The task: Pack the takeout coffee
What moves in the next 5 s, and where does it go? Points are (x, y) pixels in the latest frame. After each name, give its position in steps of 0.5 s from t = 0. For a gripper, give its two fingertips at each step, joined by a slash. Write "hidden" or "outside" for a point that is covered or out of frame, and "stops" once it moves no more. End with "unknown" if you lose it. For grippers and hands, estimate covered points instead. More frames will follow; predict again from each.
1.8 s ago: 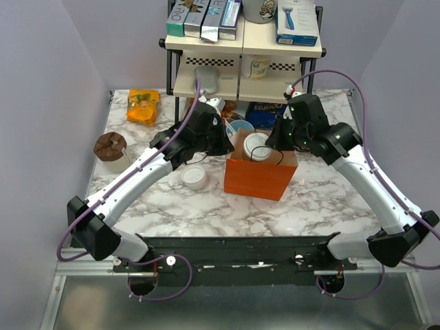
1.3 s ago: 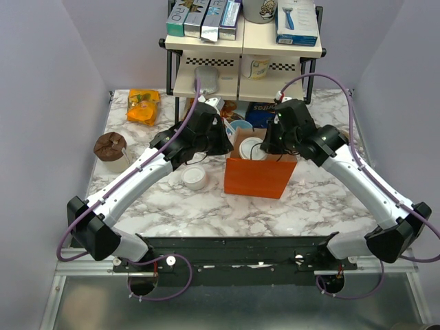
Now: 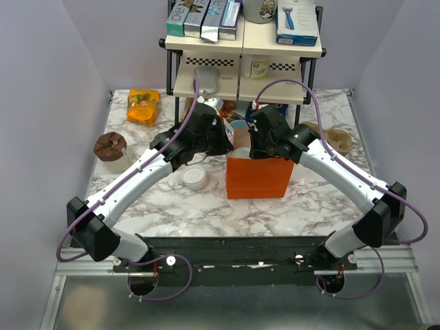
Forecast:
lidded paper coffee cup: (243, 160) (242, 163) (241, 167) (241, 171) (241, 173) (241, 173) (241, 173) (241, 173) (241, 173) hidden hidden
robot's right gripper: (251, 155)/(254, 155) (250, 158)/(252, 157) (248, 163)/(251, 162) (248, 167)/(250, 167) (248, 170)/(250, 169) (248, 170)/(250, 170) (248, 170)/(250, 170) (248, 170)/(250, 170) (245, 170)/(253, 170) (243, 167)/(255, 168) (244, 157)/(258, 158)

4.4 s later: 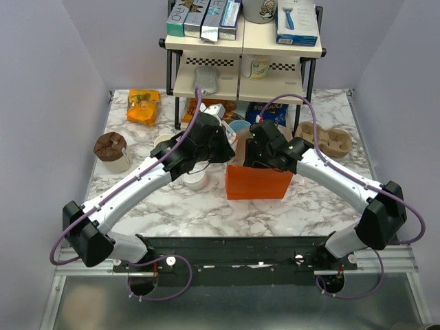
robot's left gripper: (234, 153)/(234, 153) (234, 154)/(234, 154) (233, 153)/(233, 153) (231, 154)/(231, 154) (229, 154)/(233, 153) (221, 151)/(240, 150) (204, 137)/(228, 134) (186, 121)/(208, 114) (204, 115)/(221, 116) (216, 118)/(226, 119) (223, 120)/(225, 120)
robot's right gripper: (243, 168)/(255, 168) (243, 160)/(257, 160) (247, 146)/(261, 146) (260, 128)/(275, 128) (278, 126)/(294, 127) (285, 129)/(301, 131) (304, 129)/(330, 134) (318, 147)/(346, 153) (320, 154)/(347, 161) (315, 154)/(341, 161) (314, 155)/(340, 161)

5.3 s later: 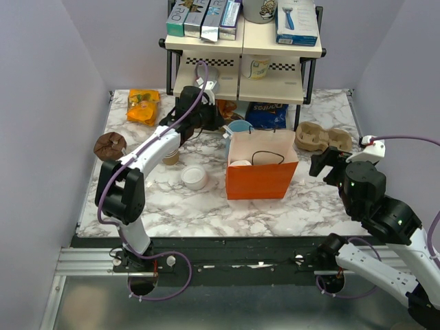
white wrapped straw: (231, 132) (217, 122) (202, 111) (214, 110) (250, 122) (261, 122) (257, 107) (265, 116) (276, 139) (281, 150) (284, 152)
robot's left gripper: (224, 121)/(224, 121) (215, 112)/(215, 112) (196, 107)/(196, 107) (186, 93)/(186, 93) (240, 119)/(240, 119) (270, 126)/(270, 126) (251, 95)/(251, 95) (259, 107)/(259, 107) (272, 124)/(272, 124) (287, 139)/(287, 139) (282, 132)/(294, 148)
robot's right gripper: (314, 155)/(340, 161) (317, 155)/(343, 162) (319, 157)/(345, 163) (325, 158)/(350, 164) (324, 160)/(349, 166) (326, 163)/(351, 168) (325, 162)/(350, 168) (325, 163)/(350, 168) (325, 164)/(350, 169) (321, 164)/(346, 169) (320, 163)/(346, 169)

